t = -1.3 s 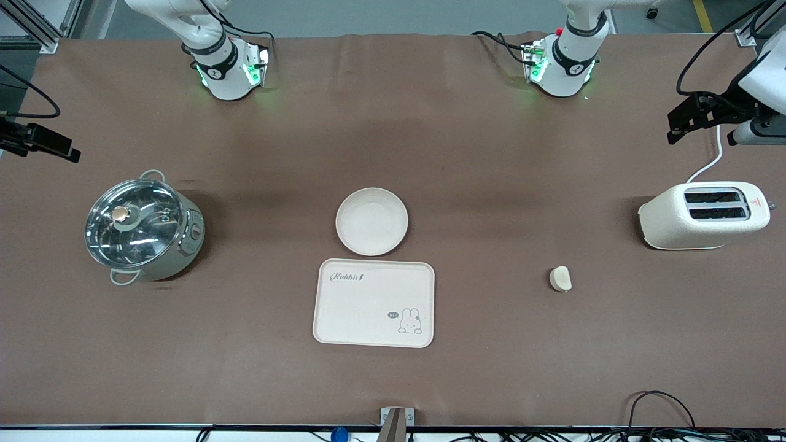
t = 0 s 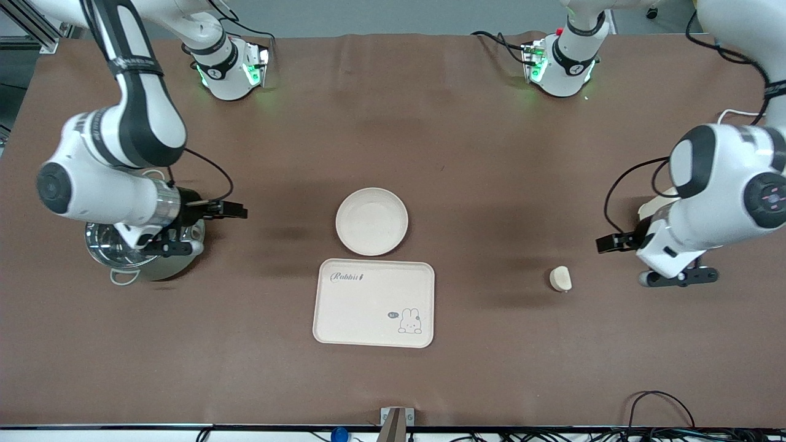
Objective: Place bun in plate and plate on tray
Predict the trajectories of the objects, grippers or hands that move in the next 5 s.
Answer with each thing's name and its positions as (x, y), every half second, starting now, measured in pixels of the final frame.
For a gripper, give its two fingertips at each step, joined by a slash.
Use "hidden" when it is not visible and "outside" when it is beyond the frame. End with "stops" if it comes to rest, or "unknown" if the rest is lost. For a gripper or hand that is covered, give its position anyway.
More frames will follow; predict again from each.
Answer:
small white bun: (560, 279) (560, 279) (530, 268) (483, 252) (436, 236) hidden hidden hidden (397, 222) (393, 263) (384, 296)
round cream plate: (372, 221) (372, 221) (372, 221) (372, 221) (372, 221) (372, 221) (372, 221) (374, 222) (382, 226) (378, 266) (369, 299)
robot's left gripper: (600, 250)/(639, 246) (563, 273)/(596, 265) (543, 286)/(571, 278) (536, 279)/(545, 276) (450, 244)/(459, 239) (395, 223)/(405, 215) (371, 223)/(389, 210) (382, 243)/(408, 222) (509, 257)/(542, 233) (622, 222)/(665, 206) (647, 142)/(700, 135)
robot's right gripper: (214, 216)/(245, 215) (253, 212)/(279, 215) (293, 209)/(320, 208) (302, 214)/(329, 213) (316, 218)/(341, 218) (323, 221)/(341, 221) (331, 221)/(345, 220) (340, 222)/(341, 222) (347, 222)/(348, 222) (343, 258)/(344, 259) (336, 292)/(337, 292)

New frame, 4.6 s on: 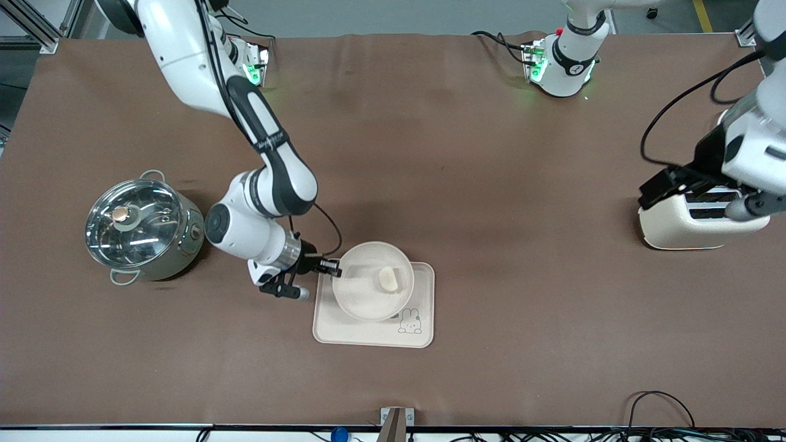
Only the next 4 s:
small white bun: (389, 279) (382, 302) stops
round cream plate: (373, 281) (367, 305) stops
robot's left gripper: (643, 205)/(691, 192) (646, 131)/(700, 126) (648, 127)/(702, 126) (648, 127)/(702, 127) (658, 129)/(713, 127) stops
robot's right gripper: (338, 273)/(340, 273) (333, 296)/(334, 296) (333, 297)/(334, 298) (331, 297)/(340, 299) (325, 294)/(348, 298) (252, 263)/(283, 265) (84, 188)/(126, 193) (0, 146)/(52, 156) (13, 145)/(65, 153)

